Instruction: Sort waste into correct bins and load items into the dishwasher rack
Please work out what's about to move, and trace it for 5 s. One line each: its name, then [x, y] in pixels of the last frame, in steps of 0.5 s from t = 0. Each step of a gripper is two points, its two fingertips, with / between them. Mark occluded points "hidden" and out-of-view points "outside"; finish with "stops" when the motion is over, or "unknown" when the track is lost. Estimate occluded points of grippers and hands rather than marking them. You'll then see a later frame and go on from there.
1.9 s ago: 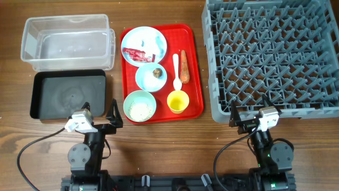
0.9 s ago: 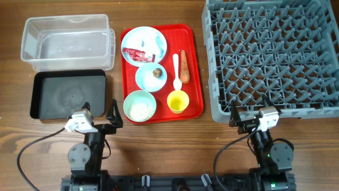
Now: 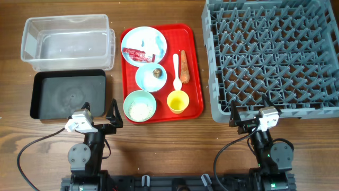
red wrapper: [139, 55] [139, 55] [139, 55] [139, 55] [139, 55] [139, 55] [139, 55] [139, 53] [140, 47] [133, 44] [96, 49]
large crumpled white tissue: [150, 45] [150, 45] [150, 45] [150, 45] [150, 45] [150, 45] [150, 45] [149, 42] [145, 36] [135, 31] [99, 33]
robot's left gripper: [89, 102]/[114, 100] [89, 102]/[114, 100] [89, 102]/[114, 100] [89, 102]/[114, 100] [89, 102]/[114, 100] [80, 85]/[110, 84] [113, 26]/[143, 24] [135, 51]/[155, 39] [143, 50]/[144, 50] [124, 24]/[124, 24] [61, 36]/[63, 31]
robot's right gripper: [233, 101]/[262, 95] [233, 101]/[262, 95] [233, 101]/[262, 95] [233, 101]/[262, 95] [233, 101]/[262, 95] [239, 92]/[271, 83] [228, 73]/[256, 67] [224, 84]/[250, 81] stops

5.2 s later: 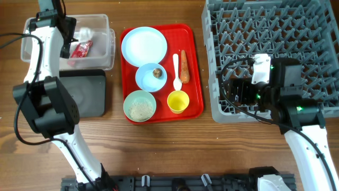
light blue bowl: [151, 77] [151, 77] [151, 77] [151, 77] [151, 77] [126, 79] [92, 81] [63, 85] [51, 86] [125, 53] [156, 72]
brown food scrap: [157, 73] [157, 73] [157, 73] hidden hidden hidden [89, 87] [61, 93] [52, 105] stops
robot's left gripper: [64, 51]/[69, 28] [80, 29]/[104, 16] [138, 68]/[163, 68] [157, 75]/[173, 78] [164, 84]/[168, 86] [167, 76]/[167, 76] [99, 74]/[99, 74] [63, 72]/[63, 72] [43, 75]/[43, 75] [135, 48]/[135, 48] [169, 79]/[171, 79]

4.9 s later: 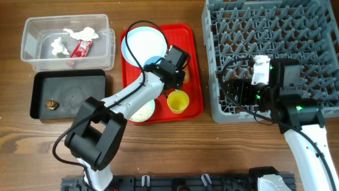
light blue bowl: [157, 70] [153, 78] [153, 78] [152, 78] [151, 78] [151, 78] [151, 78] [151, 78] [151, 78] hidden hidden
mint green bowl: [138, 106] [138, 106] [138, 106] [138, 104] [100, 88] [79, 79] [72, 75] [87, 75] [119, 76] [128, 87] [137, 99]
white rice: [140, 111] [140, 111] [140, 111] [139, 109] [101, 96] [77, 99] [75, 97] stops
robot's left gripper: [172, 75]/[172, 75] [144, 70]/[163, 72] [147, 105]/[157, 105] [153, 106]/[153, 106] [103, 78]/[103, 78] [72, 72]/[72, 72] [64, 68]/[64, 68] [58, 71]/[58, 71] [141, 81]/[141, 81] [158, 103]/[161, 104] [156, 93]/[172, 95]

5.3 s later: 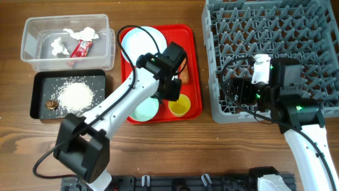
yellow cup: [180, 105] [176, 86] [173, 67] [171, 56] [193, 53] [227, 53] [234, 68] [241, 84] [247, 92] stops
robot's left gripper: [164, 94]/[174, 96] [172, 103]/[172, 103] [159, 64]/[159, 64] [167, 61]/[167, 61] [168, 62]/[167, 60] [161, 63]/[168, 59] [139, 70]/[154, 67] [139, 71]/[154, 68] [138, 71]/[154, 68] [134, 74]/[150, 71] [140, 77]/[158, 80]
robot's right gripper: [224, 83]/[249, 83] [224, 83]/[249, 83] [208, 66]/[227, 57] [180, 69]/[186, 52] [174, 65]/[176, 56] [246, 69]/[257, 72] [256, 90]/[272, 95] [241, 91]/[263, 96] [244, 76]/[267, 81] [221, 56]/[242, 57] [217, 55]/[238, 55]

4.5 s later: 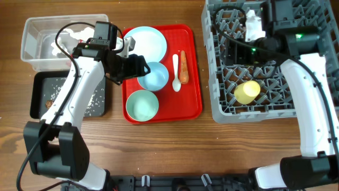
light blue bowl: [153, 76] [153, 76] [153, 76] [153, 76] [153, 76] [153, 76] [157, 74] hidden hidden hidden [231, 22]
robot's left gripper: [134, 74]/[150, 71] [140, 77]/[158, 80] [139, 76]/[157, 79] [149, 73]/[167, 78] [105, 74]/[122, 64] [94, 77]/[114, 61] [92, 77]/[112, 62] [87, 78]/[108, 62] stops
robot's right gripper: [221, 56]/[242, 57] [217, 55]/[238, 55] [217, 55]/[238, 55] [217, 51]/[237, 52] [175, 57]/[190, 58] [165, 75]/[172, 75] [169, 77]/[169, 77] [274, 2]/[275, 2] outside [244, 1]/[244, 1] [223, 14]/outside

